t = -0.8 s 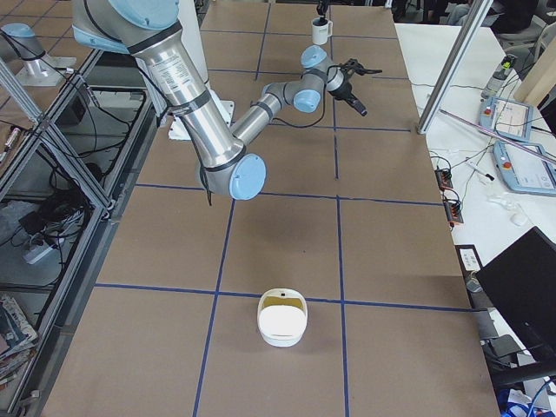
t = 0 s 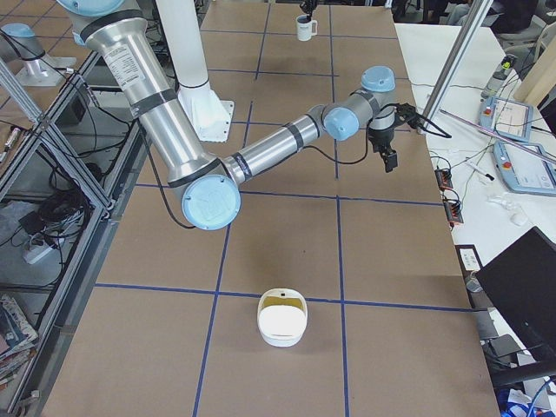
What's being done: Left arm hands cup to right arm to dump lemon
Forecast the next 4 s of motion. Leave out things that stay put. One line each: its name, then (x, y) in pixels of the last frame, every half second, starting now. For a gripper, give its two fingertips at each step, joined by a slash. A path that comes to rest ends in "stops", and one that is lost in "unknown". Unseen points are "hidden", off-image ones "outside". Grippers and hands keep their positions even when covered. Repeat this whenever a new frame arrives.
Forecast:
white mug: (305, 29) (308, 40) (305, 47) stops
robot's left gripper: (309, 23)/(308, 23) (311, 33)/(311, 33) (309, 43)/(308, 43) (314, 32)/(307, 36) (318, 10)/(313, 16) outside/(308, 1) outside outside outside
robot's right gripper: (377, 153)/(388, 172) (372, 172)/(382, 193) (370, 176)/(381, 199) (366, 182)/(378, 205) (359, 200)/(370, 224) (338, 237)/(346, 265) (314, 256)/(317, 286) stops

